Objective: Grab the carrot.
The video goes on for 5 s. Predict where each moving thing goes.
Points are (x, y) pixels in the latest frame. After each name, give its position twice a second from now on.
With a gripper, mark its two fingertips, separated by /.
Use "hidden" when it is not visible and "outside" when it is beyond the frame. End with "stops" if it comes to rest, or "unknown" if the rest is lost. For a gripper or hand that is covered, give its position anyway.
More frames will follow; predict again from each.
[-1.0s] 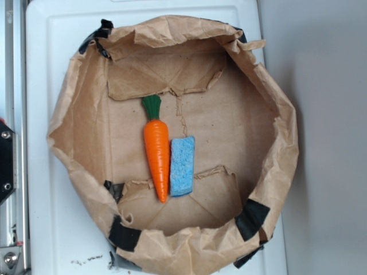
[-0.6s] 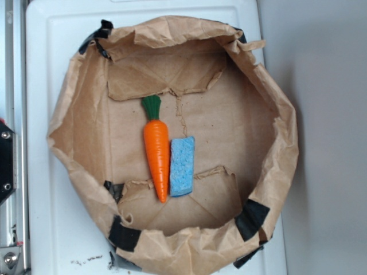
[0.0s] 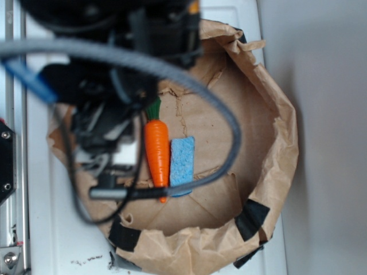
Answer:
blue sponge: (182, 166) (182, 166) (182, 166) (182, 166) (182, 166) (193, 160) (200, 157) (200, 157) (200, 157) (200, 156) (202, 154)
robot's right gripper: (130, 86)/(117, 176) (146, 78)/(133, 165) (140, 96)/(122, 171) (142, 98)/(122, 159) (137, 131)/(116, 186) (162, 149)/(146, 199) (163, 159)/(155, 192) (147, 159)/(143, 174) (164, 134)/(157, 157) (175, 132)/(157, 180) (183, 141)/(166, 187)

